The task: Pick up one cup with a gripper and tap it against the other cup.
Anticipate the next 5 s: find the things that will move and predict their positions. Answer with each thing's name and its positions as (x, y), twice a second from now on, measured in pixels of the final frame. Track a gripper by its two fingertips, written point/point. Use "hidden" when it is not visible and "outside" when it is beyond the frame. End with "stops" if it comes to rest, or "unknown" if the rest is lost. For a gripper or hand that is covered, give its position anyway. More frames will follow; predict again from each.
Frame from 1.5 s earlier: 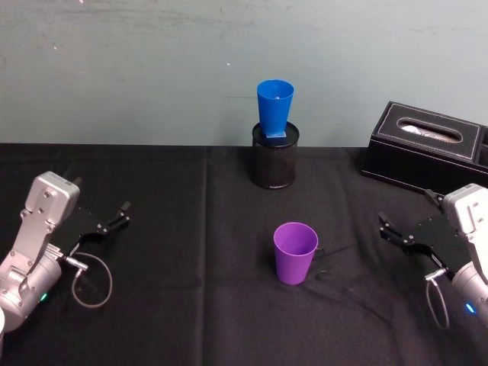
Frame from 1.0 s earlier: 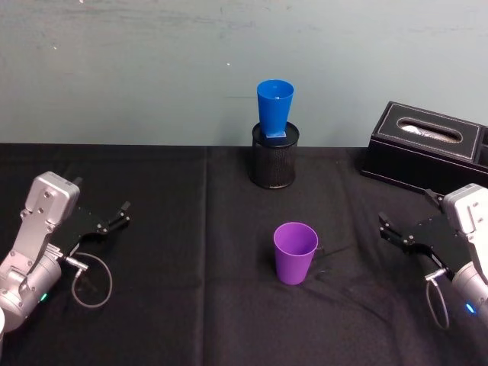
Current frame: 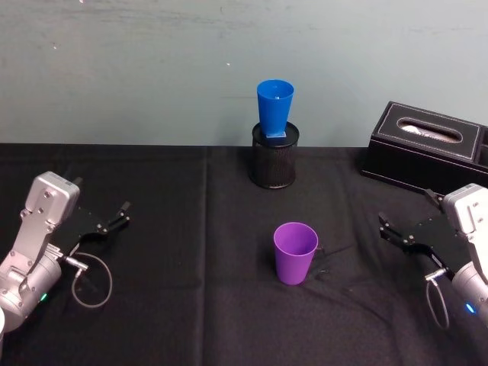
purple plastic cup: (294, 252) (294, 252) (294, 252) (294, 252) (294, 251) (294, 250) (292, 250) (292, 251) (293, 250) (293, 250) (296, 235)
robot's right gripper: (382, 218)/(426, 195) (369, 213)/(412, 189) (332, 267)/(362, 231) (305, 282)/(330, 244) (287, 268)/(311, 233) (276, 253)/(300, 220) (272, 255)/(296, 223) (270, 256)/(294, 224) (270, 257)/(293, 225) (272, 253)/(291, 228) (274, 241)/(293, 216)

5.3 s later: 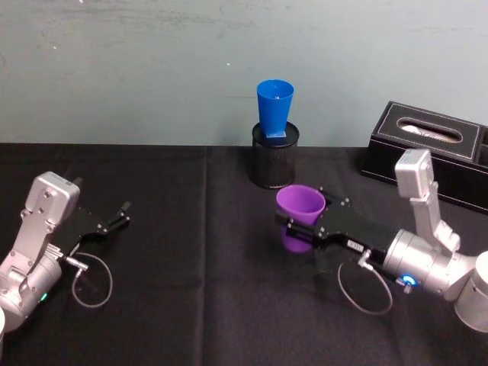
purple plastic cup: (300, 217) (302, 187) (299, 183) stops
robot's right gripper: (278, 214)/(298, 191) (279, 185)/(300, 162) (276, 180)/(297, 157) stops

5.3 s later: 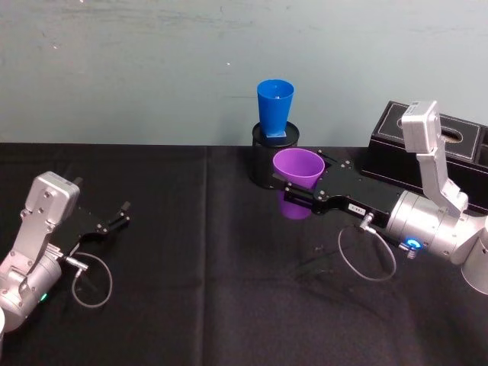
purple plastic cup: (297, 181) (297, 168) (294, 139) (291, 125) (290, 119) (288, 114) (286, 109) (285, 103) (286, 99) (285, 97) (284, 95)
robot's right gripper: (274, 181)/(295, 158) (273, 163)/(296, 142) (271, 132)/(297, 116) (268, 118)/(293, 104) (267, 112)/(292, 98) (266, 105)/(291, 91) (265, 101)/(290, 88) (264, 95)/(288, 82) (264, 90)/(290, 78) stops

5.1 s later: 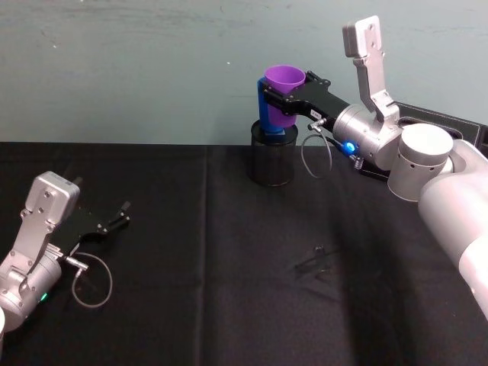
purple plastic cup: (284, 95) (284, 95) (284, 95) (284, 95) (284, 95) (284, 95) (283, 95) (281, 99) (280, 109) (280, 120) (281, 133)
robot's right gripper: (262, 87)/(289, 75) (262, 88)/(288, 76) (262, 87)/(288, 75) (262, 88)/(289, 76) (262, 88)/(289, 76) (262, 88)/(289, 76) (262, 88)/(289, 76) (259, 91)/(286, 79) (259, 102)/(285, 89) (259, 114)/(283, 98) (258, 131)/(280, 112)

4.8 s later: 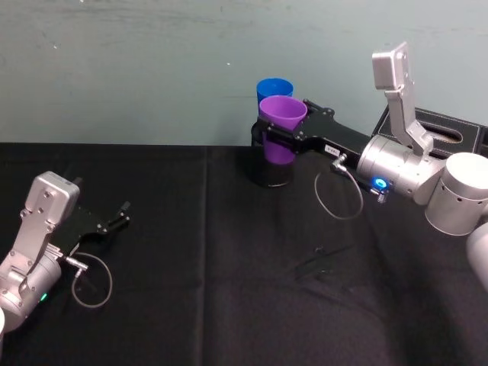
purple plastic cup: (281, 128) (281, 141) (279, 146) (279, 145) (277, 149) (274, 161) (270, 179) (270, 195) (277, 211) (283, 227) (293, 248)
robot's right gripper: (259, 124)/(282, 106) (258, 138)/(279, 119) (257, 141)/(277, 122) (257, 140)/(277, 121) (257, 146)/(277, 126) (252, 160)/(270, 139) (247, 183)/(262, 158) (246, 190)/(260, 164) (246, 190)/(259, 165) (257, 221)/(269, 193) (274, 257)/(286, 226)

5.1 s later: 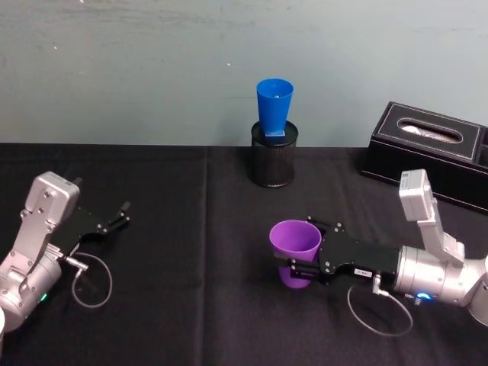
purple plastic cup: (295, 252) (297, 263) (296, 265) (296, 267) (296, 269) stops
robot's right gripper: (276, 259)/(287, 228) (278, 270)/(290, 239) (277, 272)/(289, 242) (276, 275)/(290, 240) (276, 278)/(292, 238) (277, 271)/(293, 230) (289, 225)/(314, 190) (296, 197)/(333, 178) (313, 190)/(356, 176) stops

